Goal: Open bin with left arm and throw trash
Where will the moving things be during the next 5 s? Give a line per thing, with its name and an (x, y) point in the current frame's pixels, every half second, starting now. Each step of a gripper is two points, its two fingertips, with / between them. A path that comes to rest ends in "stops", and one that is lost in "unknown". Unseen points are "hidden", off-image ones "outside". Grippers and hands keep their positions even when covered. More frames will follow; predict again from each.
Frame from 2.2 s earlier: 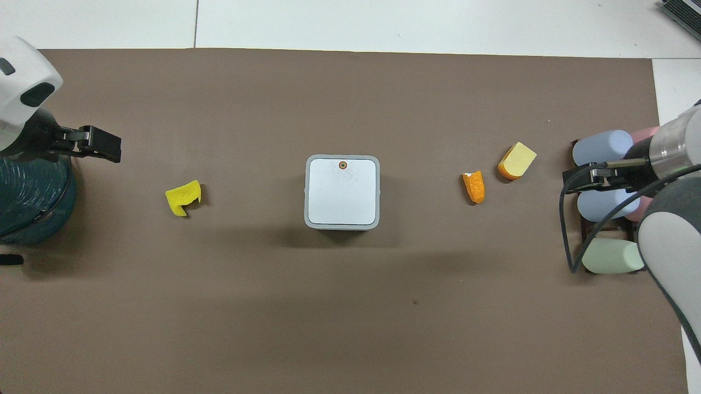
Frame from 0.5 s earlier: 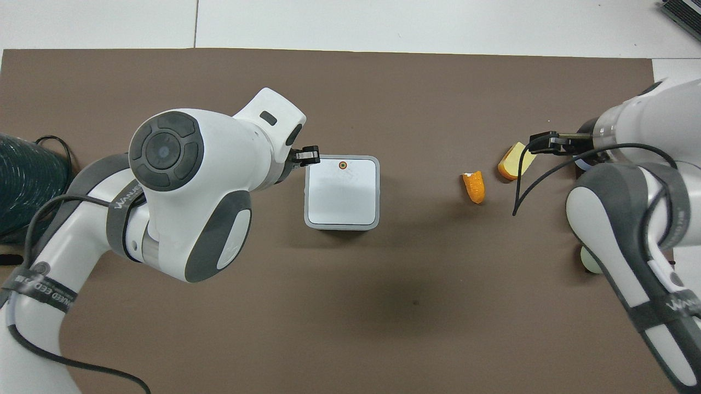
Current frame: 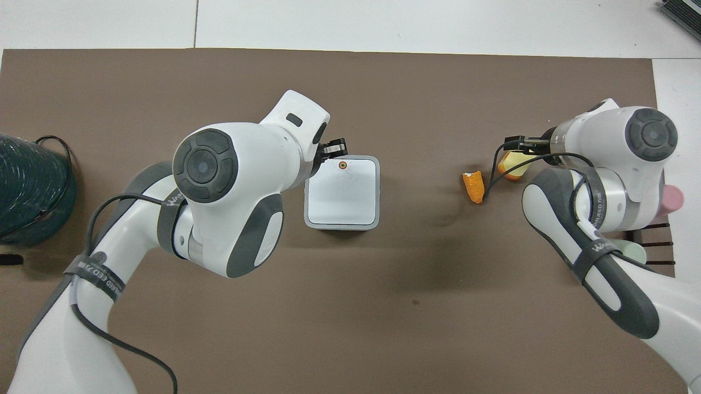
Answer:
white bin lid: (342, 192) (342, 192) (342, 205) (342, 217) stops
yellow peel scrap: hidden hidden hidden hidden (183, 197) (183, 197) (183, 197) (185, 197) (195, 197) (200, 188) (236, 169)
yellow-orange food chunk: (517, 161) (517, 161) (518, 156) (518, 152) (521, 147) (446, 159) (389, 175) (350, 189) (358, 196) stops
robot's left gripper: (327, 151)/(326, 151) (338, 163)/(337, 163) (343, 166)/(343, 166) (288, 136)/(287, 137) (212, 127)/(208, 127) (207, 152)/(171, 150) (189, 179)/(150, 180) (201, 188)/(165, 192) (195, 190)/(182, 192) (191, 185)/(190, 186) (216, 153)/(215, 153)
robot's right gripper: (548, 152)/(509, 148) (540, 160)/(504, 156) (525, 157)/(516, 156) (524, 147)/(521, 147) (527, 143)/(524, 142) (457, 149)/(454, 147) (369, 174)/(367, 172) (366, 179)/(348, 165) (413, 183)/(374, 159) (491, 177)/(448, 171) (501, 185)/(461, 184)

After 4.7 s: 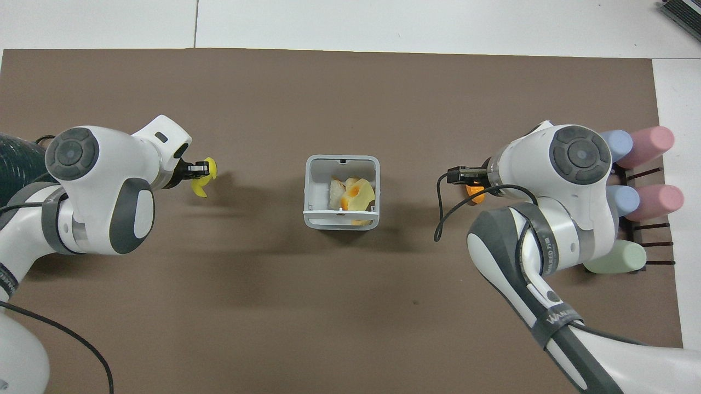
yellow peel scrap: (204, 177) (257, 163) (330, 194) (325, 205) stops
small orange scrap: (473, 186) (475, 186) (475, 186) (474, 184) (455, 170) (394, 170) (361, 186) (342, 182) stops
robot's left gripper: (195, 173)/(194, 173) (244, 153)/(243, 154) (319, 183)/(318, 183) (338, 178)/(316, 184) (305, 149)/(262, 159) (190, 136)/(144, 137) (130, 138)/(76, 137) (121, 144)/(63, 142) (118, 148)/(61, 147) stops
robot's right gripper: (499, 182)/(458, 180) (499, 185)/(460, 183) (490, 182)/(462, 183) (483, 180)/(470, 180) (463, 164)/(448, 162) (403, 164)/(388, 158) (378, 180)/(355, 171) (399, 175)/(358, 159) (492, 152)/(449, 131) (594, 150)/(544, 135) (634, 189)/(578, 177)

